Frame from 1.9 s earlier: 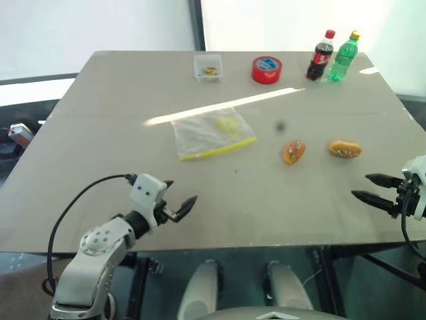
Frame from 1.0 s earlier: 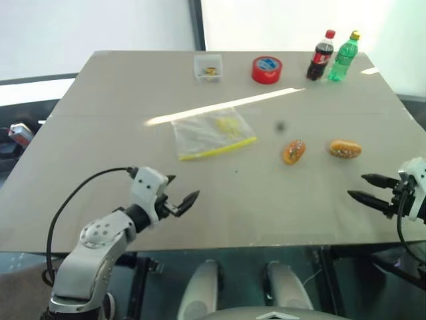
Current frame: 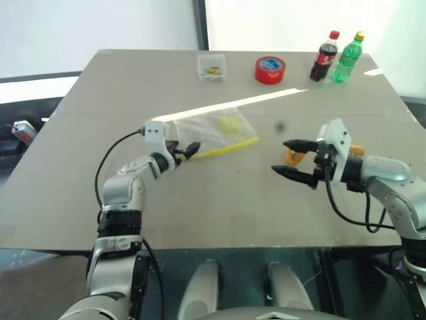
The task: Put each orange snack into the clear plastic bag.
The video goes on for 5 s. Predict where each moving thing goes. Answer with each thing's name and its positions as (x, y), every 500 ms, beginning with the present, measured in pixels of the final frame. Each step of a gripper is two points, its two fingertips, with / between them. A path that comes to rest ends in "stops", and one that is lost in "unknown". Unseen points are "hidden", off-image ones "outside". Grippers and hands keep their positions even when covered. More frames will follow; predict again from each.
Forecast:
clear plastic bag with yellow zipper: (215, 133) (218, 133) (230, 149) (234, 155) (230, 148) (230, 140) (229, 137) (228, 134) (228, 130) (229, 128) (230, 125)
orange bun snack with sprinkles: (296, 153) (299, 155) (295, 152) (293, 151) (293, 151) (293, 151) (293, 151) (293, 151) (292, 151) (290, 151) (288, 151)
orange bun snack with sesame: (349, 150) (351, 152) (346, 150) (344, 149) (346, 149) (346, 149) (346, 149) (346, 149) (345, 148) (342, 147) (341, 147)
left gripper: (178, 142)/(200, 143) (184, 139)/(197, 139) (206, 161)/(211, 162) (213, 169)/(216, 170) (207, 157)/(209, 158) (211, 160)/(214, 161) (213, 161)/(216, 163) (210, 155)/(213, 157) (211, 150)/(213, 152) (215, 147)/(217, 149) (217, 144)/(220, 146)
right gripper: (271, 167)/(283, 143) (260, 165)/(272, 142) (260, 168)/(268, 142) (261, 164)/(263, 149) (259, 150)/(258, 146) (258, 144)/(257, 141) (257, 142)/(256, 139) (258, 144)/(263, 135) (256, 139)/(261, 132) (244, 135)/(248, 129) (238, 139)/(242, 129)

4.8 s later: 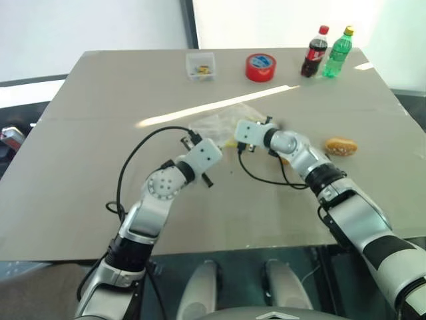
clear plastic bag with yellow zipper: (228, 125) (232, 123) (234, 122) (233, 124) (235, 124) (233, 124) (237, 125) (237, 126) (234, 126) (237, 125) (242, 128)
orange bun snack with sprinkles: (288, 151) (287, 151) (287, 151) (287, 151) (285, 151) (280, 141) (265, 143) (264, 141) (264, 141) (261, 137) (261, 135)
left gripper: (217, 146)/(220, 148) (218, 142)/(220, 144) (218, 138)/(221, 140) (218, 140)/(221, 142) (219, 141)/(222, 143) (218, 141)/(221, 143) (223, 143)/(225, 145) (224, 145)/(226, 147) (225, 145)/(227, 147) (227, 146)/(229, 148) (234, 148)/(236, 150)
right gripper: (236, 135)/(237, 131) (240, 144)/(249, 127) (250, 150)/(267, 126) (274, 150)/(297, 138) (270, 157)/(292, 142) (273, 148)/(286, 136) (262, 151)/(272, 140) (262, 148)/(272, 137) (263, 149)/(272, 137) (257, 145)/(269, 137) (257, 142)/(270, 136)

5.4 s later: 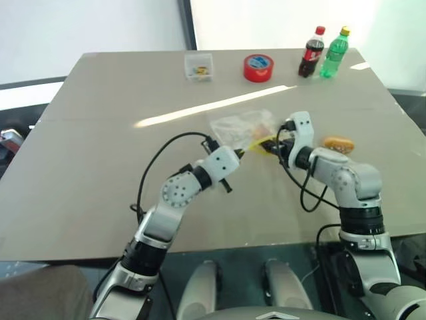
orange bun snack with sprinkles: (264, 137) (267, 138) (265, 141) (262, 142) (262, 142) (262, 141) (255, 136) (249, 134) (245, 136) stops
orange bun snack with sesame: (338, 145) (339, 145) (340, 145) (339, 144) (325, 145) (274, 152) (267, 145) (257, 137) stops
right gripper: (260, 144)/(272, 138) (259, 147)/(276, 133) (299, 152)/(315, 135) (340, 155)/(351, 138) (325, 150)/(330, 138) (272, 157)/(277, 146) (266, 149)/(270, 138) (255, 145)/(261, 130) (264, 156)/(270, 133) (282, 165)/(286, 142) (279, 148)/(283, 129)

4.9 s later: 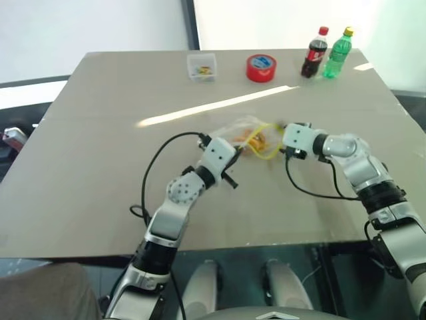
clear plastic bag with yellow zipper: (246, 137) (244, 137) (260, 137) (276, 138) (275, 140) (273, 140) (272, 139) (270, 139) (271, 139) (271, 139) (274, 138)
orange bun snack with sprinkles: (244, 139) (243, 139) (258, 142) (274, 146) (274, 147) (271, 147) stops
orange bun snack with sesame: (256, 140) (254, 141) (257, 144) (257, 149) stops
left gripper: (240, 146)/(242, 149) (239, 145)/(242, 148) (243, 134)/(245, 137) (248, 122)/(250, 125) (248, 125)/(250, 127) (245, 125)/(248, 127) (244, 128)/(246, 131) (244, 127)/(246, 130) (244, 128)/(247, 130) (246, 128)/(248, 131) (250, 129)/(252, 132)
right gripper: (279, 150)/(283, 127) (282, 141)/(282, 137) (289, 136)/(291, 124) (297, 135)/(299, 112) (257, 134)/(258, 112) (252, 132)/(252, 123) (252, 130)/(251, 119) (251, 135)/(249, 125) (250, 132)/(249, 127) (256, 129)/(255, 126) (286, 119)/(285, 116)

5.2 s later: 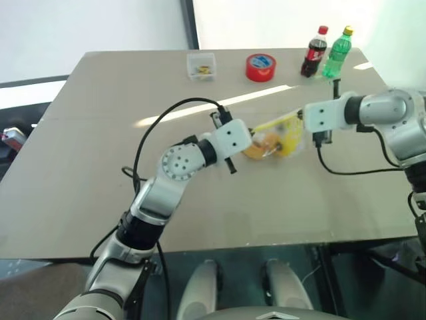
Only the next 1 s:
clear plastic bag with yellow zipper: (276, 137) (275, 122) (262, 135)
orange bun snack with sprinkles: (272, 143) (270, 126) (264, 132)
orange bun snack with sesame: (254, 149) (250, 130) (238, 132)
left gripper: (252, 129)/(254, 133) (245, 121)/(247, 124) (237, 148)/(239, 151)
right gripper: (298, 115)/(298, 112) (309, 110)/(309, 107) (310, 153)/(310, 149)

